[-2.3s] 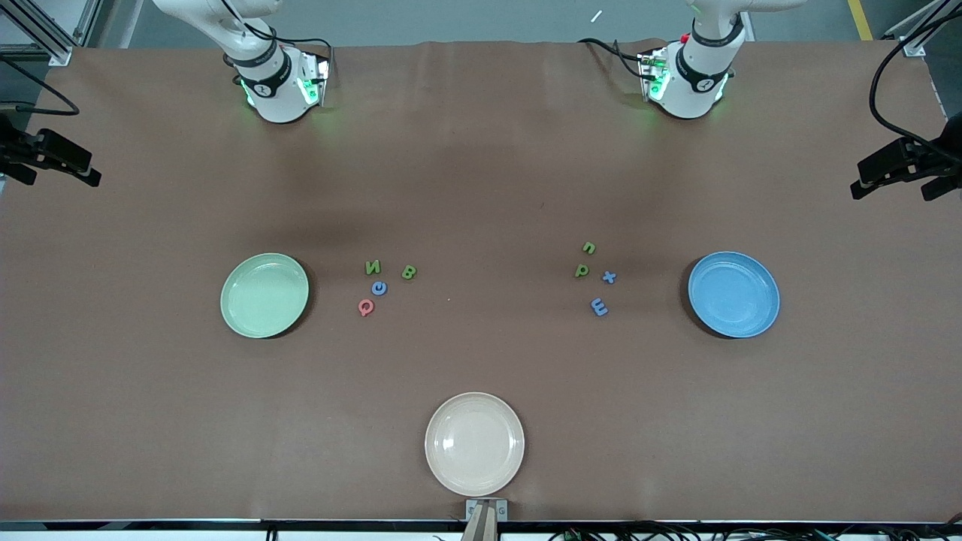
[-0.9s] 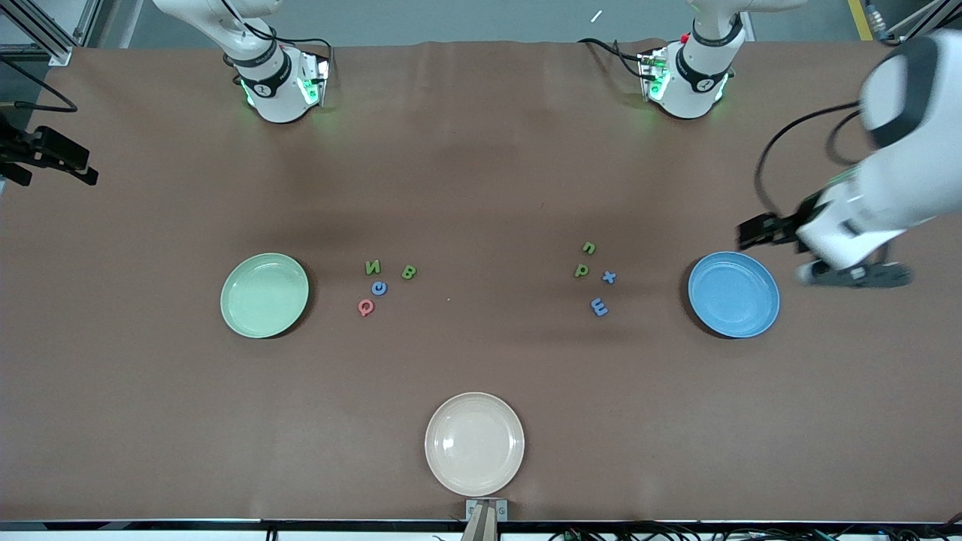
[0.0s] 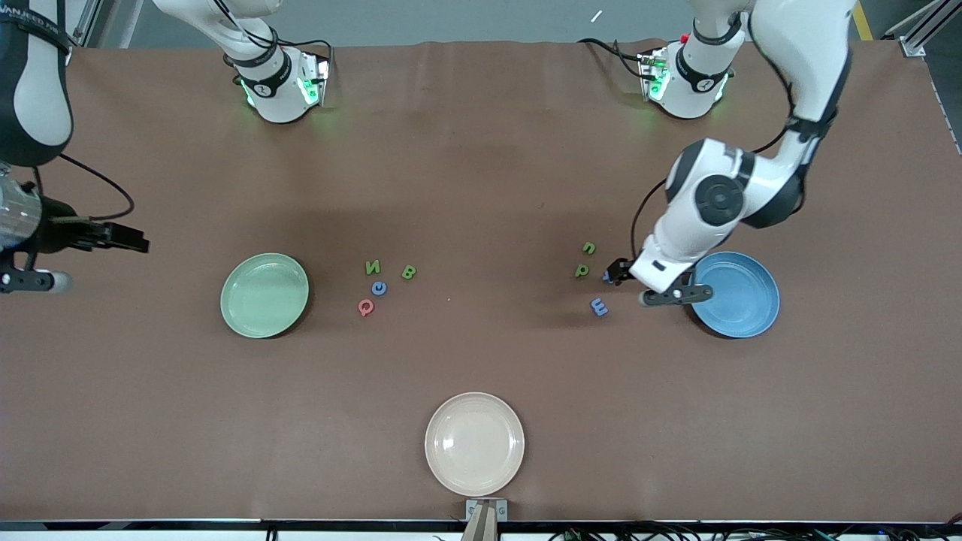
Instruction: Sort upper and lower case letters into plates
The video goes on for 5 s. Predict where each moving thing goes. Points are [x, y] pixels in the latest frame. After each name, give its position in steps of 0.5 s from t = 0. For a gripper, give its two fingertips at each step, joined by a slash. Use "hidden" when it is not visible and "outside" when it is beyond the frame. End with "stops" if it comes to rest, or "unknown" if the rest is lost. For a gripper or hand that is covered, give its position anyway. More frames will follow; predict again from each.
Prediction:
blue letter x: [609, 277] hidden [609, 277] hidden hidden hidden hidden hidden [747, 289] [747, 289] hidden
robot's left gripper: [617, 282]/[658, 278] [596, 281]/[629, 276] [596, 279]/[622, 276] [595, 280]/[617, 278] [600, 281]/[613, 279] [618, 282]/[631, 280] [694, 285]/[709, 284] [740, 284]/[755, 285] [743, 289]/[758, 290] [743, 290]/[758, 291] [726, 294]/[763, 297]
robot's right gripper: [96, 246]/[147, 247] [186, 274]/[230, 280] [277, 293]/[318, 299] [326, 304]/[358, 311] [353, 306]/[384, 313] [351, 307]/[380, 314] [354, 307]/[377, 313] [356, 308]/[370, 312] [272, 303]/[287, 305] [257, 281]/[271, 282] [262, 274]/[276, 275]

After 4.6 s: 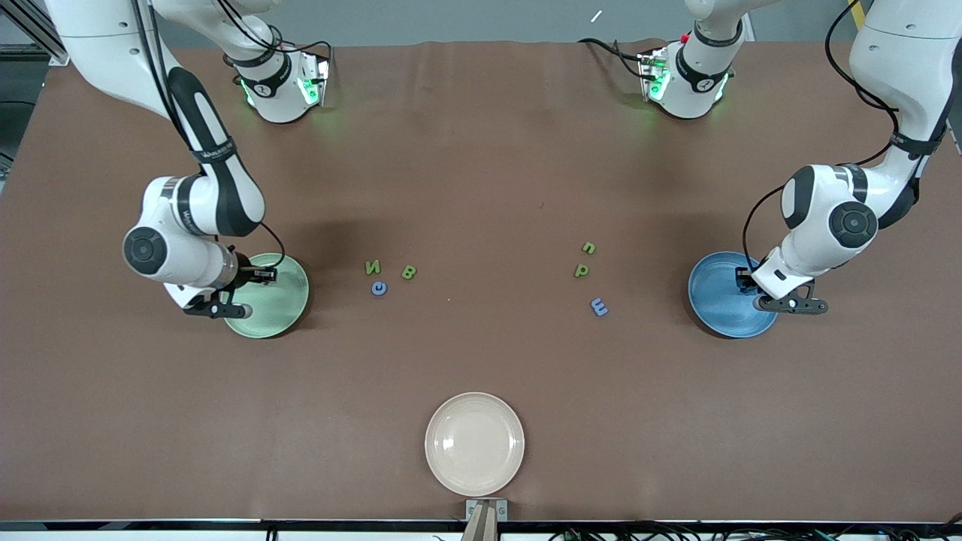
robot's left gripper: [743, 290]/[758, 291] [719, 295]/[759, 298] [638, 308]/[676, 297] [581, 314]/[612, 294] [584, 314]/[613, 296] [587, 311]/[608, 299] [592, 309]/[602, 304] [613, 315]/[623, 310] [681, 307]/[692, 304] [724, 299]/[736, 297] [724, 303]/[735, 301]
robot's right gripper: [259, 279]/[273, 280] [261, 275]/[276, 275] [248, 274]/[285, 277] [293, 279]/[331, 285] [333, 291]/[371, 295] [360, 287]/[391, 293] [364, 287]/[391, 292] [370, 289]/[389, 293] [371, 291]/[384, 293] [311, 294]/[324, 296] [254, 298]/[268, 297]

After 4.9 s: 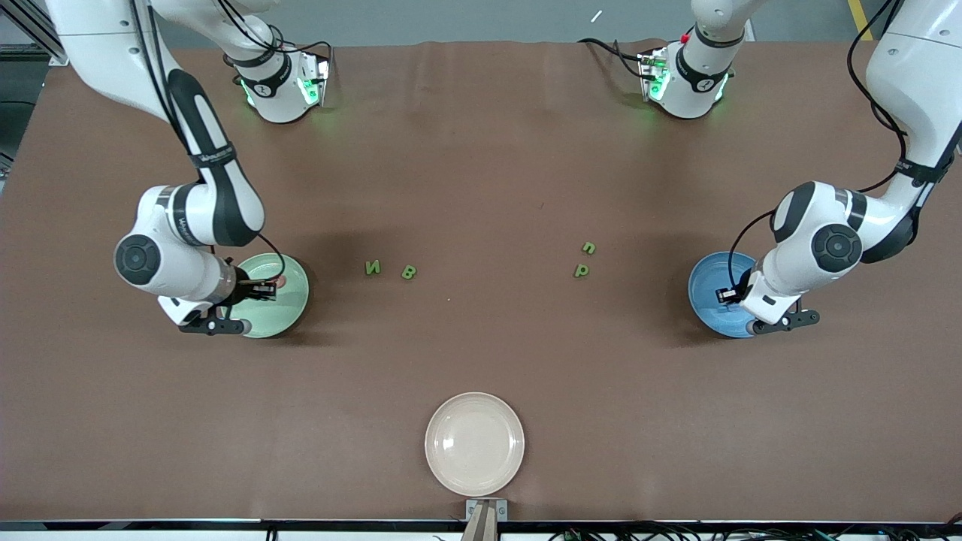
robot's left gripper: [725, 302]/[736, 300] [727, 309]/[738, 306] [723, 311]/[747, 306] [660, 289]/[702, 286] [581, 262]/[622, 268] [561, 263]/[598, 273] [565, 262]/[594, 268] [569, 268]/[591, 272] [575, 270]/[587, 272] [584, 280]/[595, 281] [645, 299]/[657, 299]
robot's right gripper: [260, 297]/[274, 297] [240, 301]/[253, 300] [240, 299]/[258, 297] [247, 294]/[284, 293] [314, 281]/[352, 283] [345, 273]/[383, 274] [350, 269]/[387, 269] [361, 269]/[394, 267] [366, 270]/[393, 269] [369, 272]/[384, 271] [352, 277]/[365, 277]

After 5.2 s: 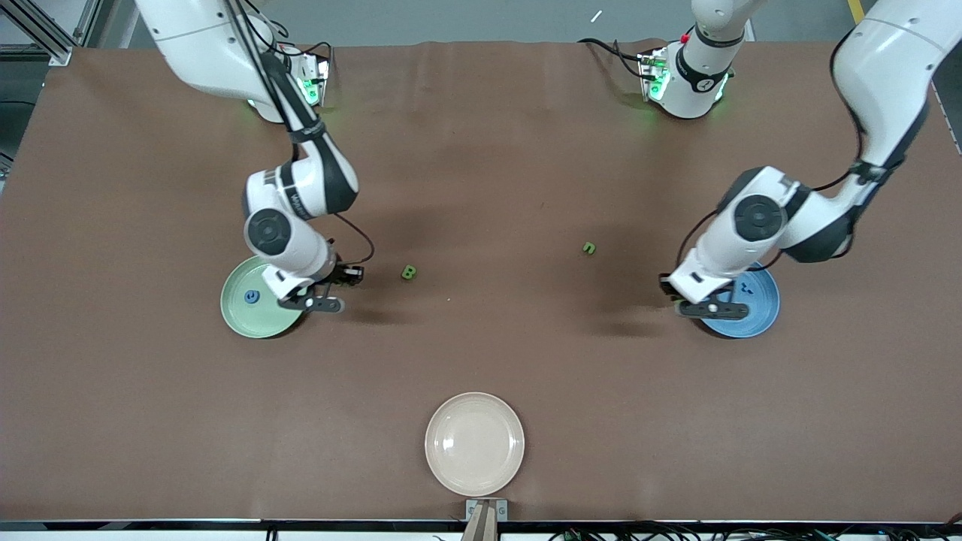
robot's left gripper: [674, 298]/[686, 298] [724, 283]/[736, 285] [735, 277]/[747, 279] [734, 277]/[746, 279] [715, 276]/[752, 283] [663, 272]/[704, 276] [588, 256]/[628, 254] [571, 252]/[605, 248] [572, 252]/[599, 248] [577, 250]/[595, 248] [579, 250]/[591, 249]
robot's right gripper: [339, 281]/[352, 281] [285, 294]/[298, 294] [286, 295]/[300, 295] [285, 296]/[298, 296] [283, 295]/[296, 296] [277, 294]/[298, 295] [268, 287]/[305, 289] [335, 275]/[372, 282] [380, 271]/[414, 280] [393, 268]/[421, 277] [402, 265]/[422, 271]

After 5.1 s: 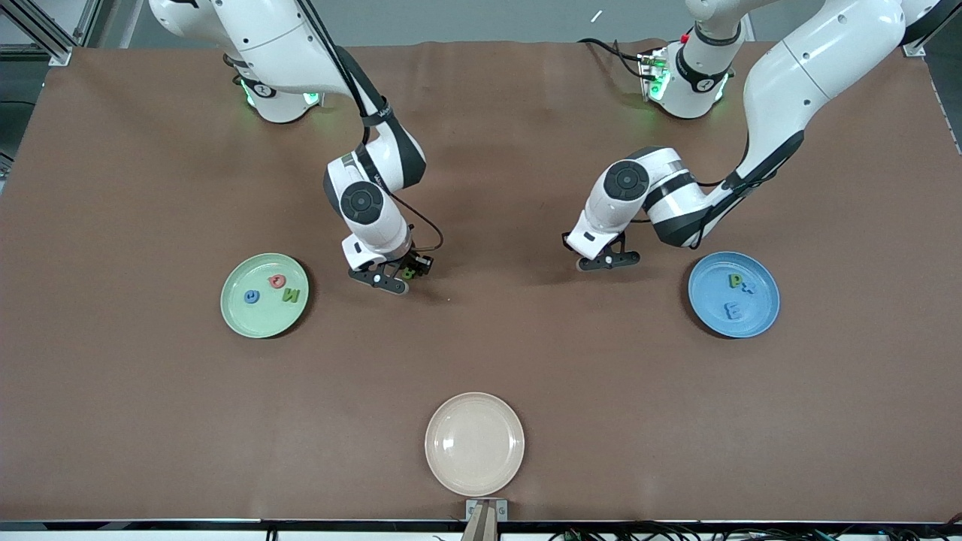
green letter B: [409, 272] [406, 272] [394, 278] hidden [257, 305] [259, 308] stops
robot's left gripper: [579, 250]/[591, 249] [595, 266]/[608, 264] [671, 293]/[684, 292] [719, 294]/[732, 295] [709, 289]/[722, 290] [707, 289]/[730, 290] [712, 292]/[751, 292] [731, 296]/[773, 296] [745, 277]/[790, 282] [798, 250]/[852, 252] [858, 220]/[920, 221]
robot's right gripper: [403, 266]/[422, 271] [405, 267]/[415, 270] [392, 275]/[402, 278] [326, 285]/[337, 288] [262, 297]/[273, 297] [252, 304]/[263, 304] [259, 305]/[270, 305] [257, 306]/[275, 306] [235, 306]/[273, 306] [178, 283]/[221, 283] [99, 244]/[151, 245]

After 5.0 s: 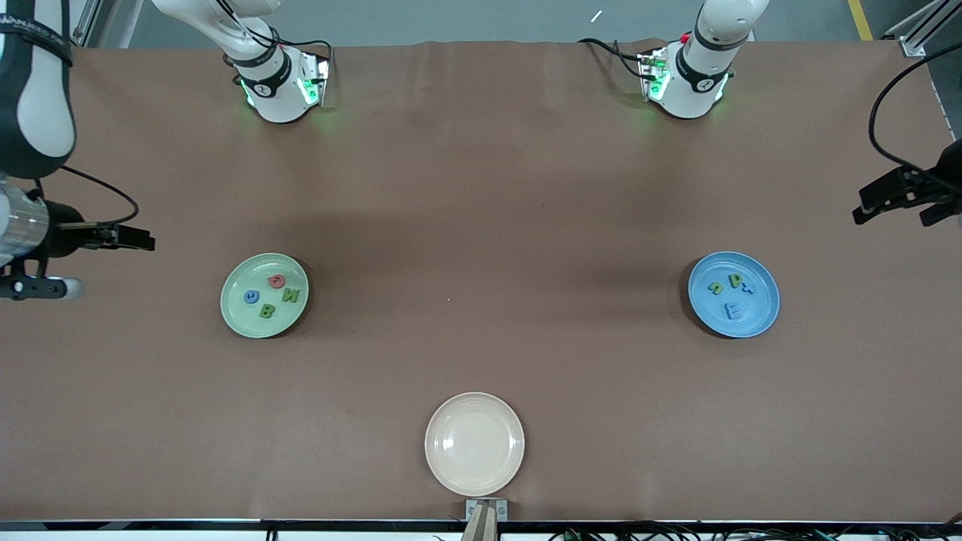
robot's right gripper: [101, 244]/[152, 245] [66, 240]/[119, 241] [56, 249]/[111, 250] [69, 245]/[124, 244] [72, 234]/[127, 233] [58, 191]/[115, 189] [50, 170]/[108, 167] [47, 179]/[106, 176] [44, 179]/[104, 177] [45, 179]/[104, 177] [56, 177]/[115, 173]

